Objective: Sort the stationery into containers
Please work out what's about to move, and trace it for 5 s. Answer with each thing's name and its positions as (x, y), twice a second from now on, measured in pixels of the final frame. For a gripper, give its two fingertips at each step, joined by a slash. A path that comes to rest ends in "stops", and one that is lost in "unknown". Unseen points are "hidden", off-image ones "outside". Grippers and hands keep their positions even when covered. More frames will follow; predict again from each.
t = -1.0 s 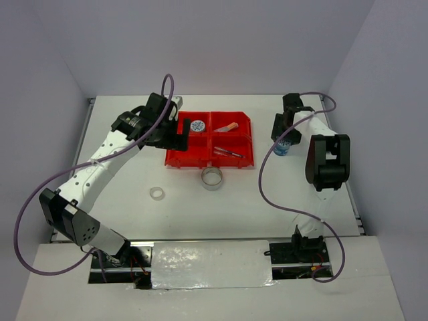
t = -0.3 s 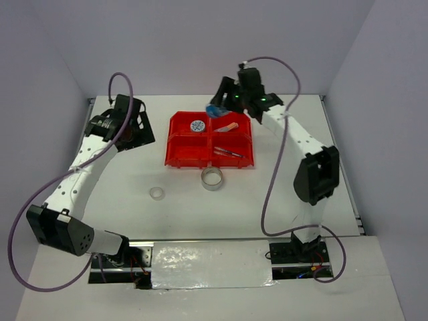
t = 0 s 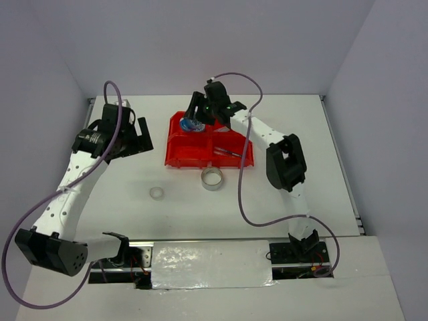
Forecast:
blue jar with patterned lid: (189, 124) (184, 118) (183, 123) (183, 126) (183, 126) (183, 126) (183, 126) (183, 126) (183, 126) hidden hidden
small clear tape roll: (156, 193) (156, 193) (156, 193) (156, 193) (156, 193) (156, 193) (156, 193) (162, 173) (181, 134) (188, 141) (187, 152)
robot's left gripper: (125, 152)/(150, 146) (125, 158)/(149, 154) (126, 159)/(150, 155) (127, 159)/(152, 156) (128, 162)/(152, 158) (139, 191)/(158, 187) (143, 194)/(156, 190) (151, 193)/(151, 193) (176, 133)/(176, 133) (183, 141)/(183, 141) (179, 151)/(189, 150)
robot's right gripper: (185, 116)/(198, 120) (178, 107)/(191, 111) (179, 118)/(192, 120) (176, 120)/(193, 121) (178, 102)/(199, 101) (225, 149)/(247, 146) (229, 159)/(251, 155) (229, 158)/(251, 154) (231, 155)/(254, 152) (235, 155)/(257, 152) (237, 155)/(260, 152)

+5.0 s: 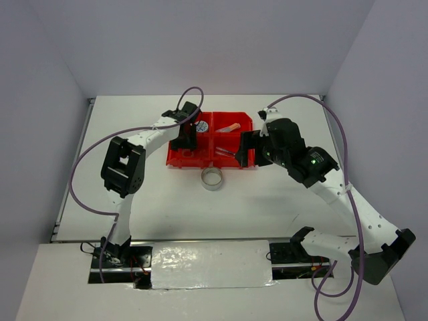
large clear tape roll: (212, 179) (212, 179) (212, 179) (212, 179) (210, 182) (202, 168) (186, 131) (187, 144) (191, 150) stops
robot's left gripper: (178, 151)/(190, 150) (176, 138)/(196, 137) (189, 176)/(208, 180) (196, 176)/(213, 179) (195, 179)/(208, 181) (198, 172)/(198, 172) (177, 134)/(177, 134) (176, 146)/(176, 146) (174, 149)/(185, 148) (164, 143)/(185, 141) (126, 138)/(152, 132)
robot's right gripper: (237, 155)/(260, 152) (236, 154)/(259, 150) (236, 154)/(258, 150) (235, 155)/(257, 151) (235, 155)/(258, 151) (236, 154)/(258, 150) (233, 154)/(255, 150) (234, 154)/(256, 150) (234, 154)/(256, 150) (234, 153)/(257, 150) (265, 136)/(292, 134)

